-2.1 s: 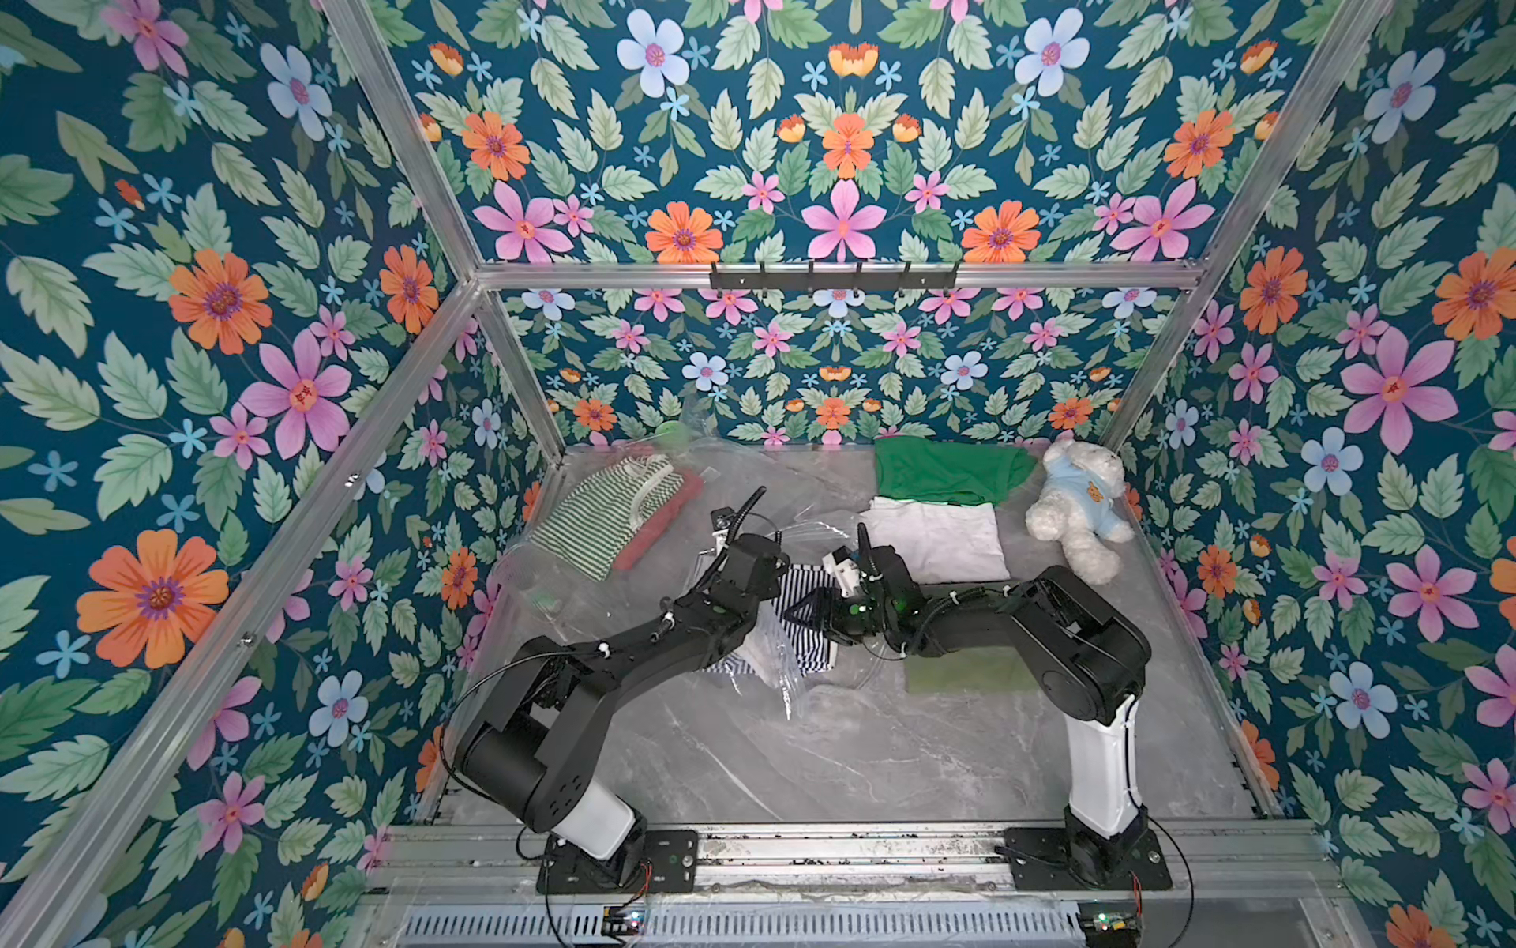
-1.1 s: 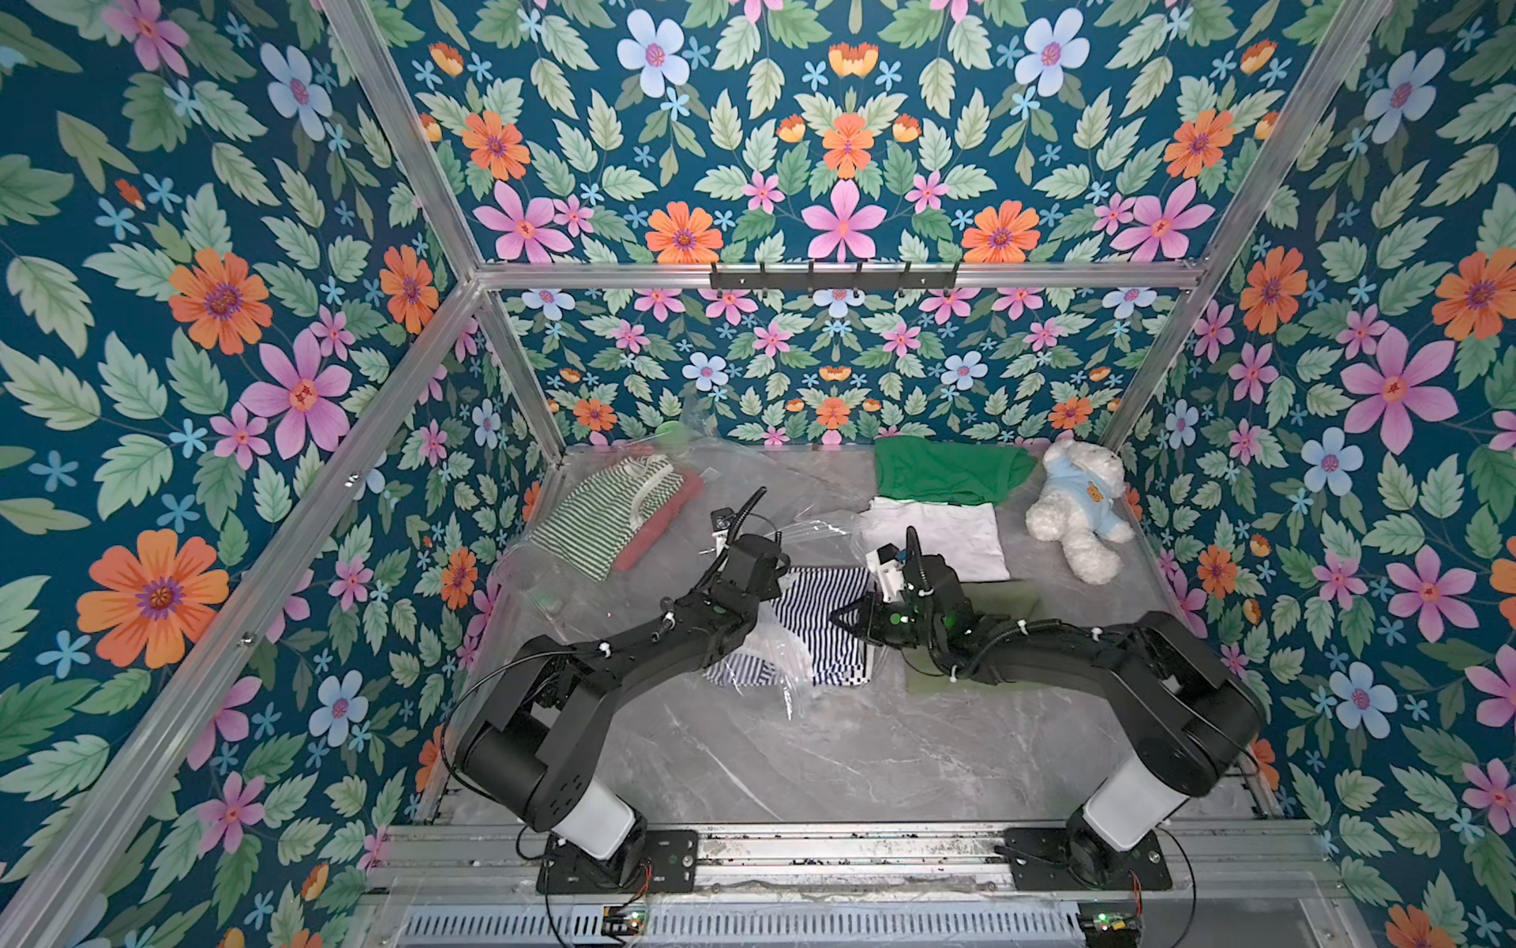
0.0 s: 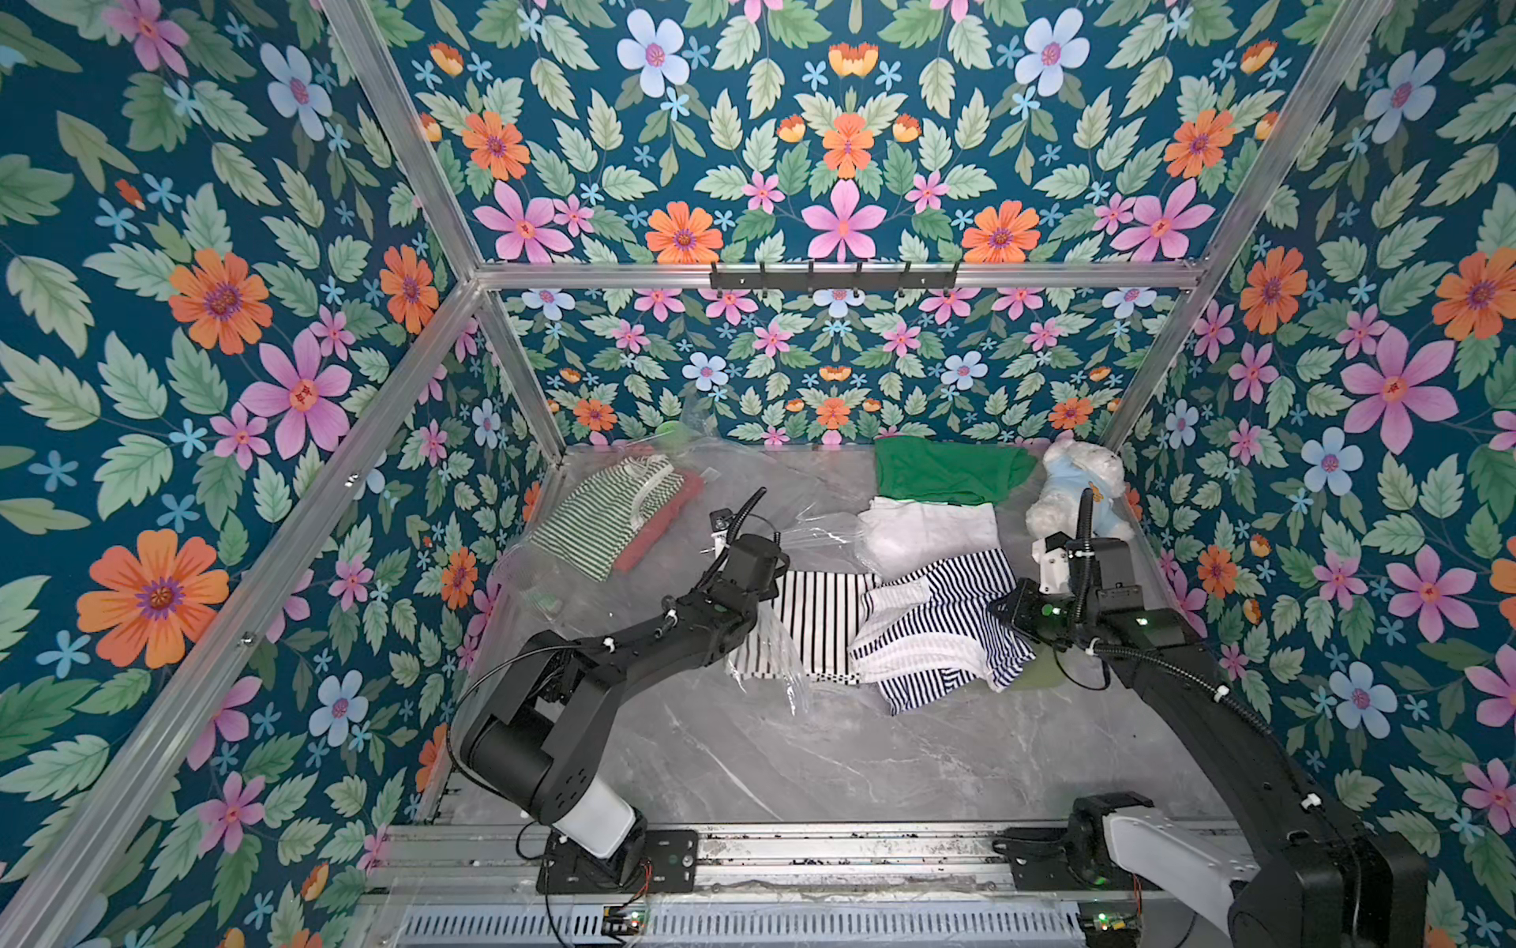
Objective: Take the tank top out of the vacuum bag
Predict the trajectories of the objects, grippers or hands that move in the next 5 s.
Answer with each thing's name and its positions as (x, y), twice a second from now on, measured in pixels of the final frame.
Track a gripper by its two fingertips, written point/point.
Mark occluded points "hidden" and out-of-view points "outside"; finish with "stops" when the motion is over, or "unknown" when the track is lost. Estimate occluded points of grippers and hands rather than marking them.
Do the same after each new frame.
navy striped tank top with white trim: (943, 630) (969, 643) (976, 652) stops
white top with black stripes: (803, 626) (806, 627) (794, 636) (779, 647) stops
robot's left gripper: (743, 563)/(745, 563) (732, 564)/(734, 563) (702, 566)/(703, 565) (689, 570)/(690, 569) (706, 568)/(707, 567) (728, 572)/(729, 571) (727, 569)/(728, 569) (728, 575)/(729, 575) (730, 586)/(732, 586) (730, 601)/(731, 600) (732, 606)/(733, 606)
robot's right gripper: (989, 607)/(991, 608) (1027, 629)/(1029, 630) (1034, 641)/(1036, 642) (1038, 605)/(1089, 634) (946, 609)/(984, 627) (817, 621)/(855, 618) (847, 632)/(889, 639) (844, 640)/(865, 645) (835, 636)/(847, 639) (830, 632)/(846, 641) (813, 619)/(814, 619)

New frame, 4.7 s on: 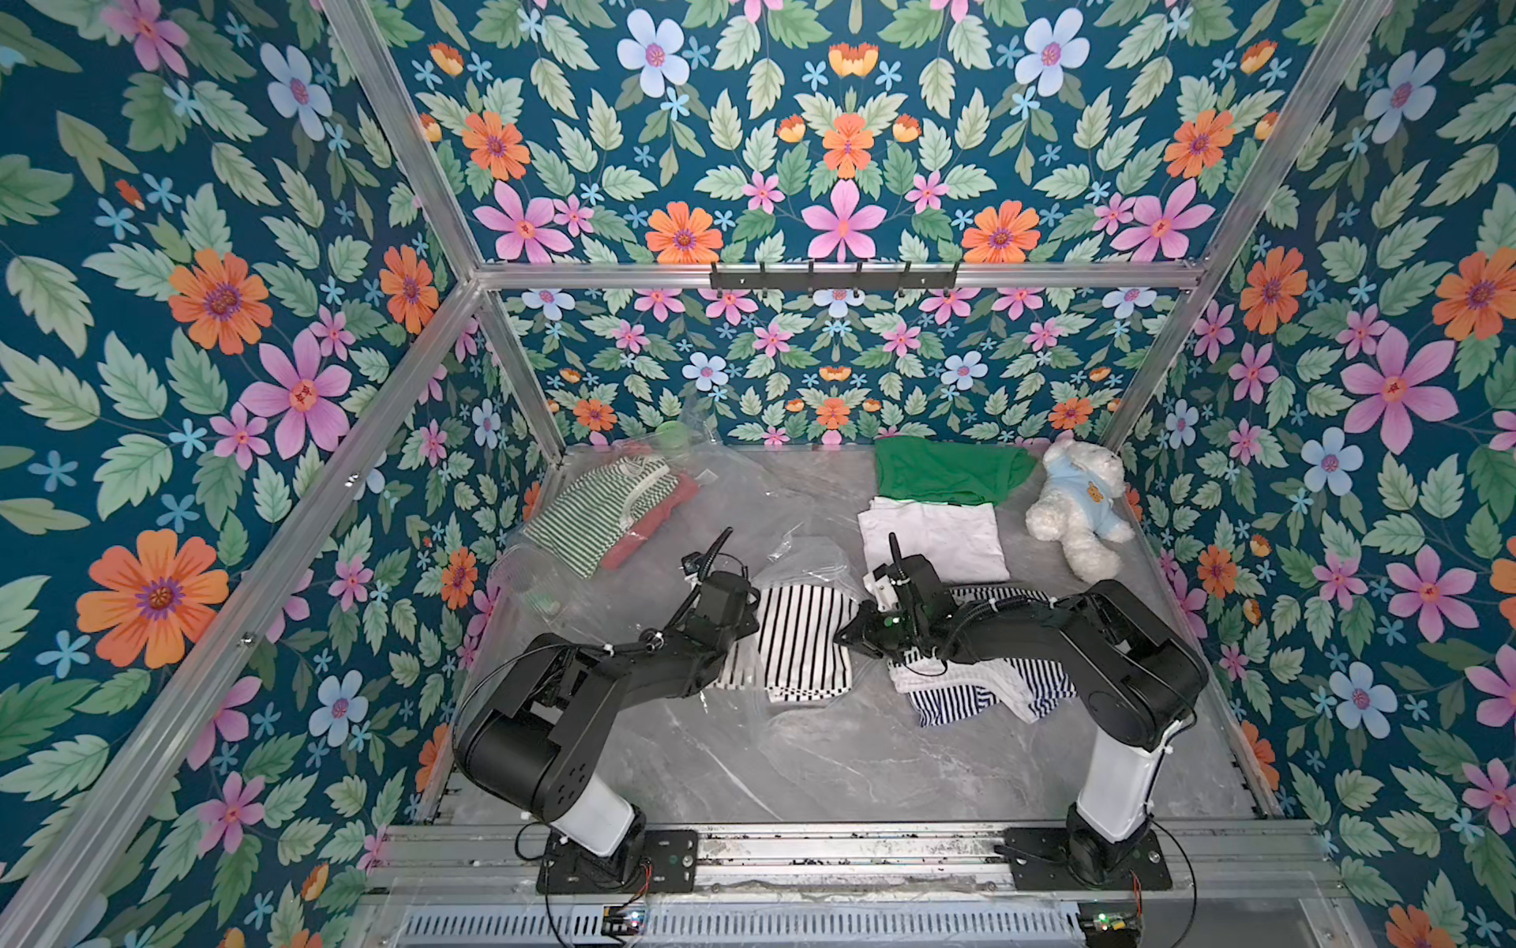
white top with black stripes: (782, 640) (779, 640) (782, 640) (780, 642) (779, 644) (779, 645) (777, 645) (781, 648) (812, 647) (872, 647) (936, 649)
robot's right gripper: (836, 639)/(836, 639) (825, 630)/(826, 631) (815, 627)/(831, 639) (823, 631)/(824, 632) (817, 637)/(822, 640) (805, 638)/(823, 647) (799, 633)/(817, 649) (809, 642)/(810, 643) (845, 628)/(847, 629) (908, 618)/(911, 619) (989, 616)/(993, 618)

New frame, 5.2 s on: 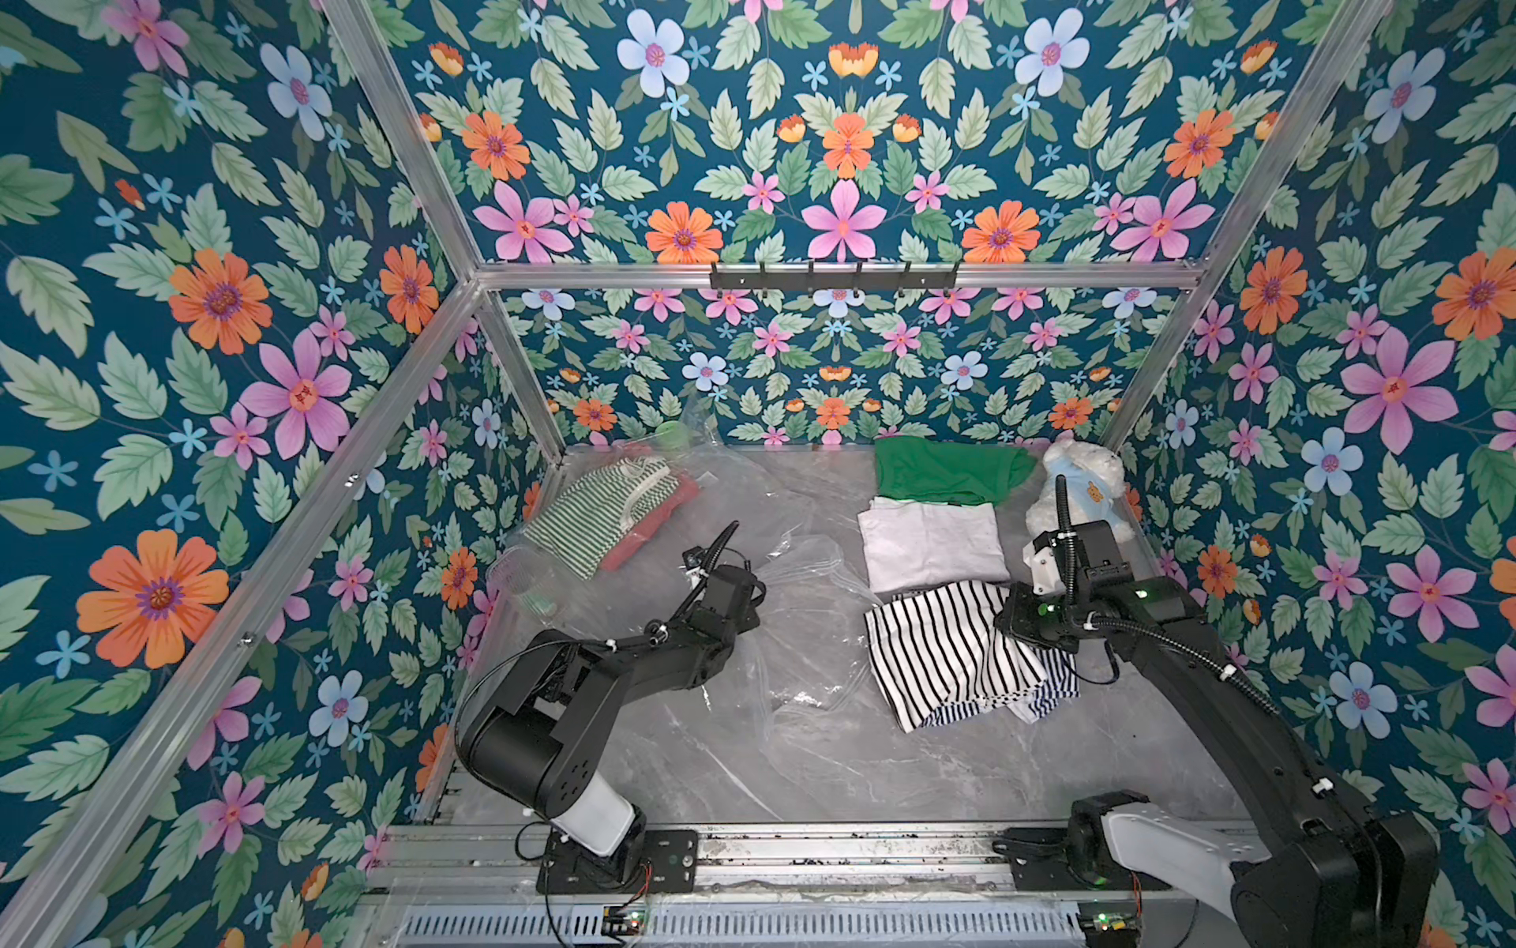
white top with black stripes: (957, 649) (975, 651) stops
robot's left gripper: (727, 602)/(728, 601) (727, 602)/(728, 601) (728, 602)/(729, 602) (732, 599)/(733, 599) (731, 598)/(732, 598) (730, 596)/(732, 595) (750, 580)/(751, 580) (786, 560)/(787, 560) (802, 533)/(804, 533) (807, 526)/(808, 526) (808, 522)/(810, 522)
robot's right gripper: (996, 623)/(1000, 624) (1037, 643)/(1040, 645) (1032, 618)/(1053, 629) (990, 591)/(1047, 604) (911, 609)/(954, 605) (924, 623)/(927, 623) (909, 593)/(957, 592) (906, 605)/(949, 609) (838, 585)/(869, 590) (773, 577)/(796, 590) (728, 562)/(747, 579)

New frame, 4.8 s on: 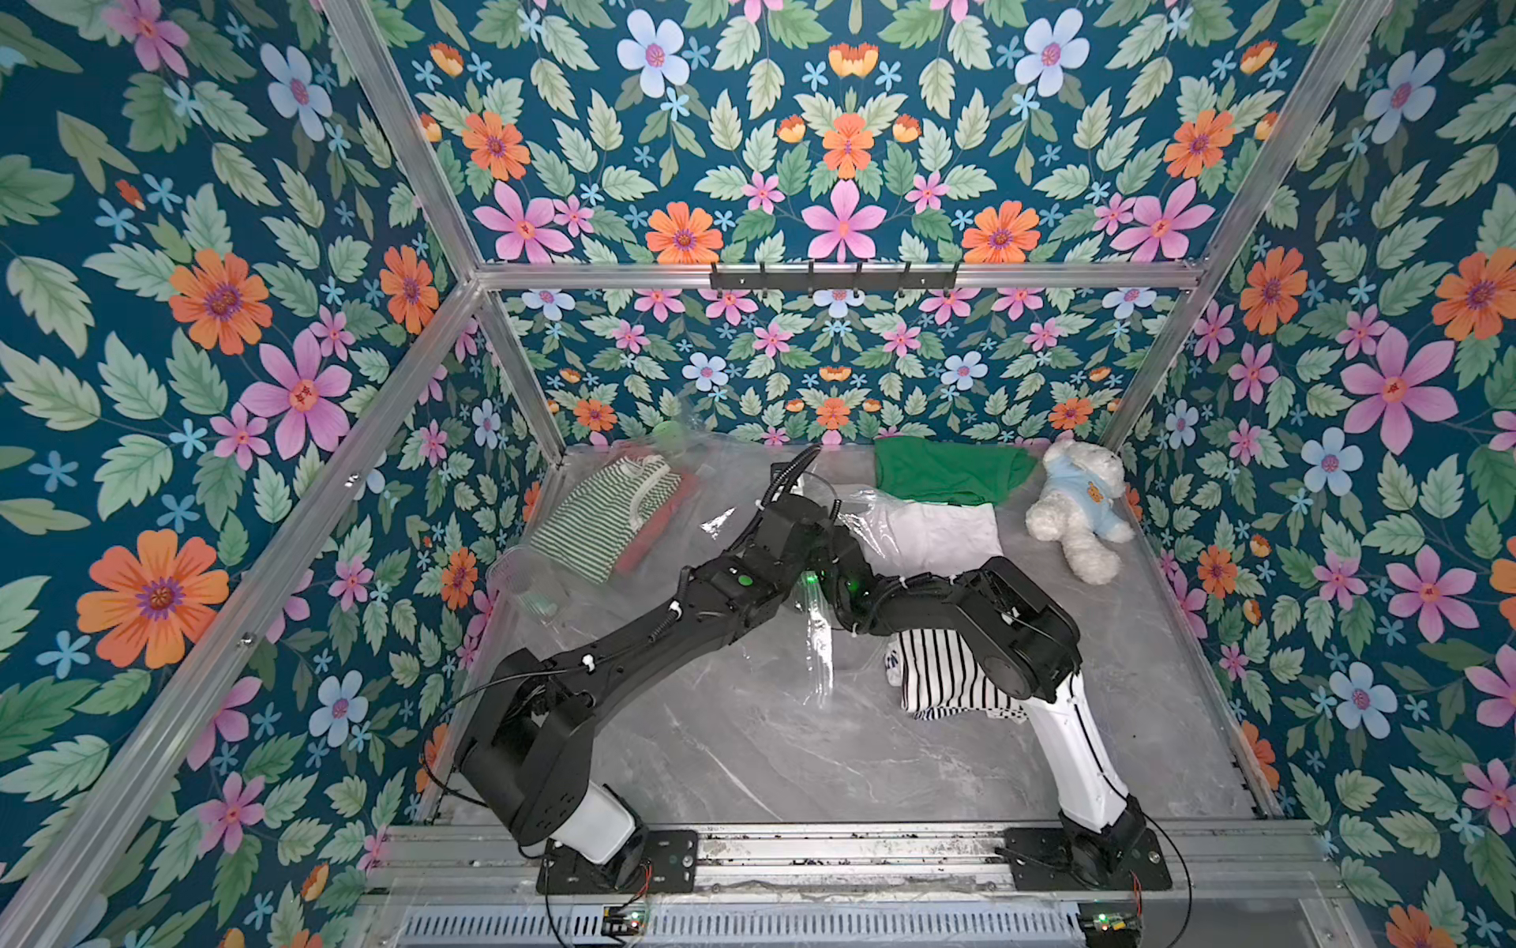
green striped tank top: (604, 514) (604, 514) (604, 514) (604, 514) (612, 518) (628, 529) (636, 533) (656, 543) (693, 564) (741, 580) (786, 591)
red garment: (630, 514) (630, 514) (630, 514) (630, 514) (638, 520) (654, 532) (662, 535) (680, 543) (715, 566) (763, 585) (805, 598)
robot's left gripper: (810, 523)/(812, 523) (805, 520)/(807, 520) (789, 525)/(790, 524) (829, 533)/(830, 534) (862, 532)/(863, 532) (898, 540)/(899, 541) (918, 547)/(919, 547) (849, 536)/(850, 536) (813, 529)/(815, 529) (800, 524)/(801, 524) (787, 528)/(788, 528)
robot's right gripper: (741, 568)/(761, 584) (710, 549)/(726, 566) (697, 552)/(715, 569) (687, 556)/(706, 572) (669, 548)/(688, 563) (665, 544)/(682, 561) (676, 557)/(677, 558) (692, 567)/(695, 569) (729, 587)/(732, 590) (778, 609)/(782, 611) (824, 612)/(828, 613)

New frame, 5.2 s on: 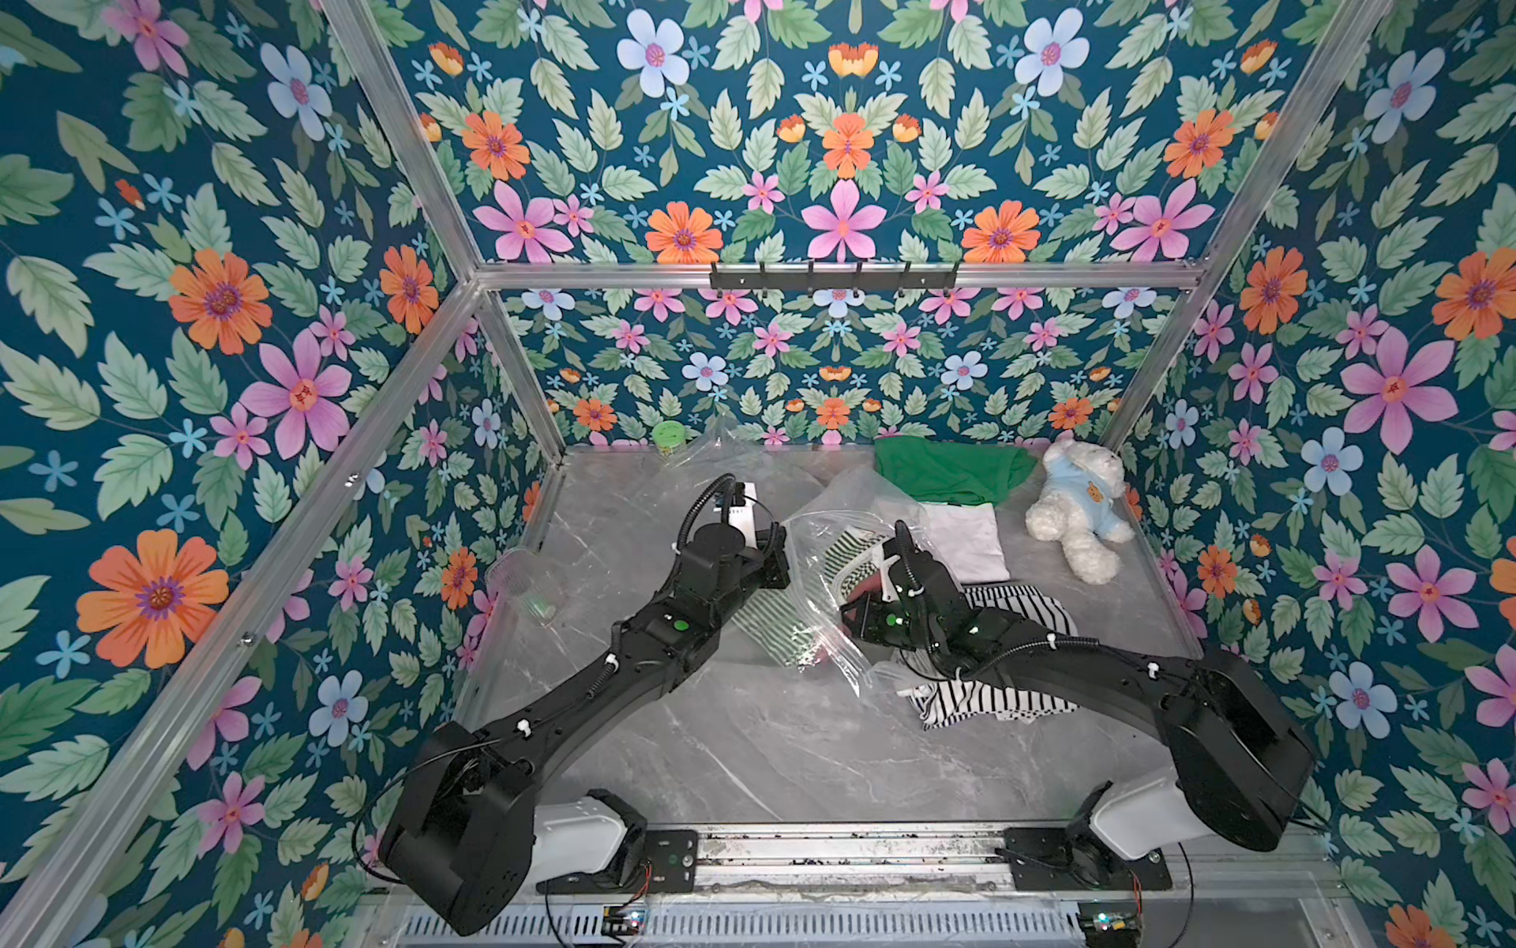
clear plastic vacuum bag: (708, 564) (699, 564) (678, 564) stops
green striped tank top: (798, 592) (796, 595) (772, 592) (765, 591) (760, 589) (760, 585) (764, 585) (771, 595) stops
red garment: (815, 600) (815, 607) (793, 600) (785, 597) (779, 594) (779, 591) (783, 591) (792, 599) stops
robot's left gripper: (783, 531)/(784, 531) (762, 540)/(763, 539) (723, 539)/(724, 538) (738, 567)/(739, 567) (743, 562)/(744, 562) stops
robot's right gripper: (840, 611)/(844, 613) (850, 601)/(886, 609) (825, 593)/(843, 597) (799, 588)/(826, 597) (775, 586)/(797, 598) (776, 583)/(798, 601) (786, 583)/(787, 583) (811, 607)/(813, 608) (844, 574)/(866, 588) (836, 556)/(866, 572) (832, 558)/(864, 571)

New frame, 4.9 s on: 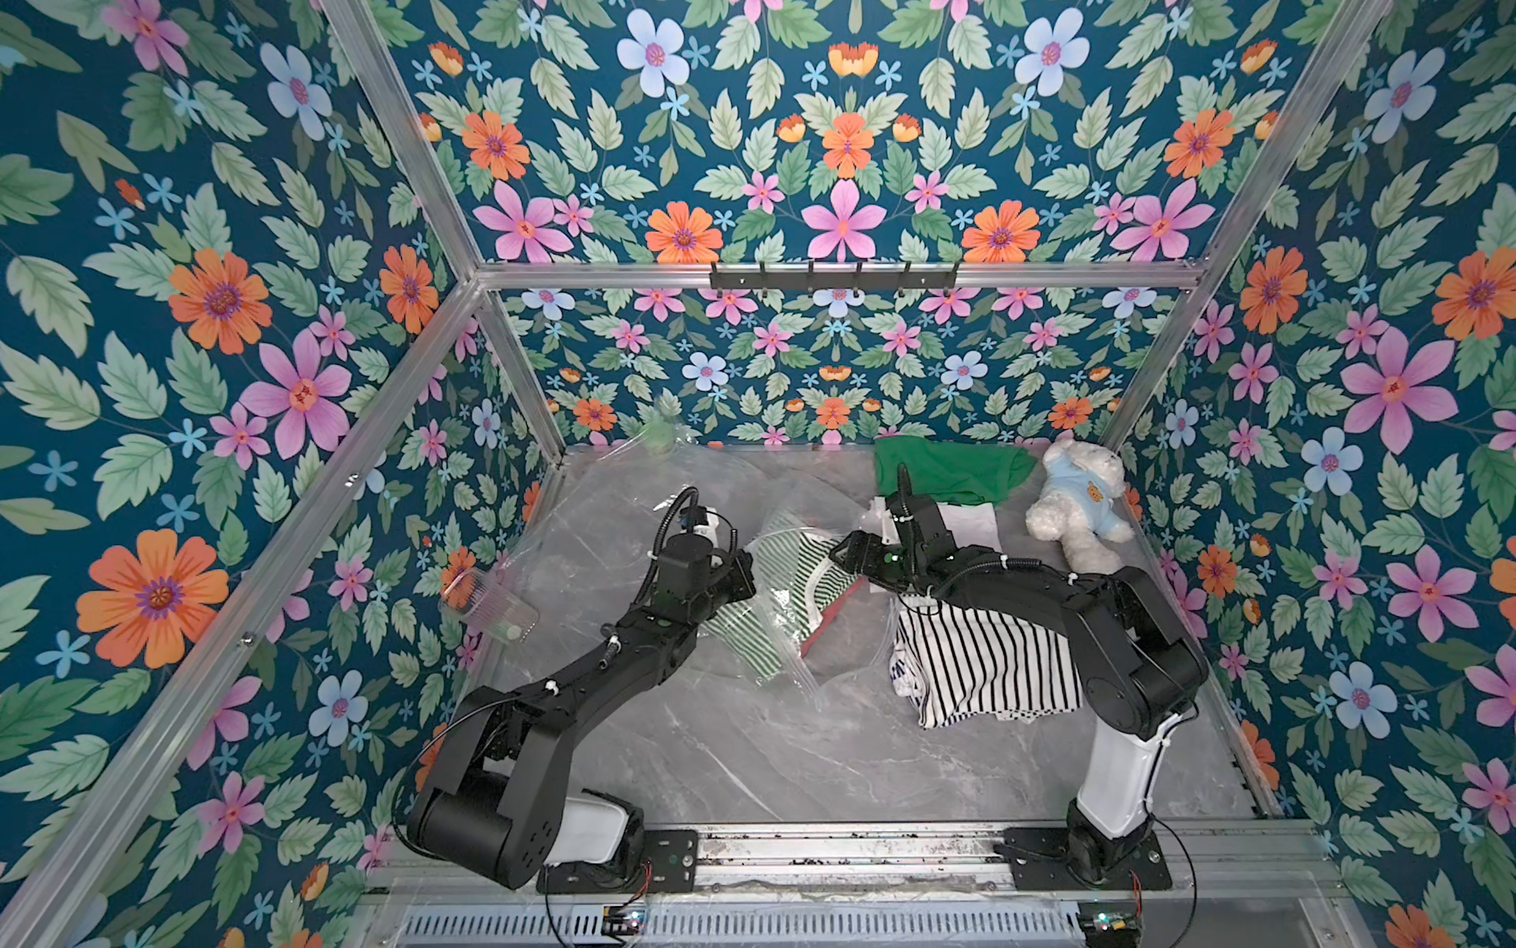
robot's right gripper: (832, 553)/(863, 567) (837, 562)/(866, 573) (851, 566)/(853, 567) (855, 579)/(856, 580) (850, 591)/(850, 591) (869, 616)/(879, 620) (864, 579)/(890, 591) (842, 591)/(864, 603) (839, 584)/(851, 592) (827, 595)/(850, 608) (825, 618)/(852, 630)

